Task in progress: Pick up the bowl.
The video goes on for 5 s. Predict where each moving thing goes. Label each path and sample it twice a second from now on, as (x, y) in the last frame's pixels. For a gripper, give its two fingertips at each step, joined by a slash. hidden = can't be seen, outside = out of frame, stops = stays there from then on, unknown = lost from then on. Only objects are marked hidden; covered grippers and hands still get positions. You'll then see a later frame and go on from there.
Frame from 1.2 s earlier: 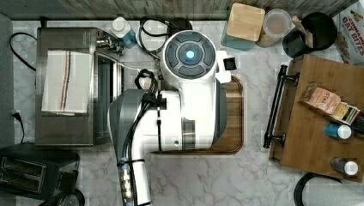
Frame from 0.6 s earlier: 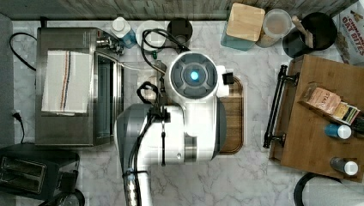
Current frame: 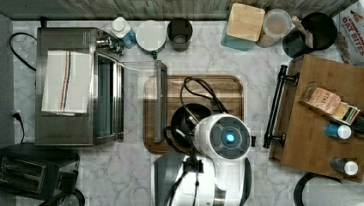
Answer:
black bowl: (193, 125) (193, 125) (193, 125) (193, 125) (192, 125) (192, 125) (194, 120) (196, 114) (195, 108) (188, 103) (181, 98)
gripper: (207, 142)/(197, 130) (223, 149)/(210, 125) (216, 161)/(203, 140) (215, 159)/(203, 139) (214, 158)/(203, 138) (214, 149)/(208, 139) (208, 150)/(206, 147) (212, 145)/(210, 142) (215, 133)/(211, 130) (219, 110)/(214, 109) (217, 106)/(211, 105)

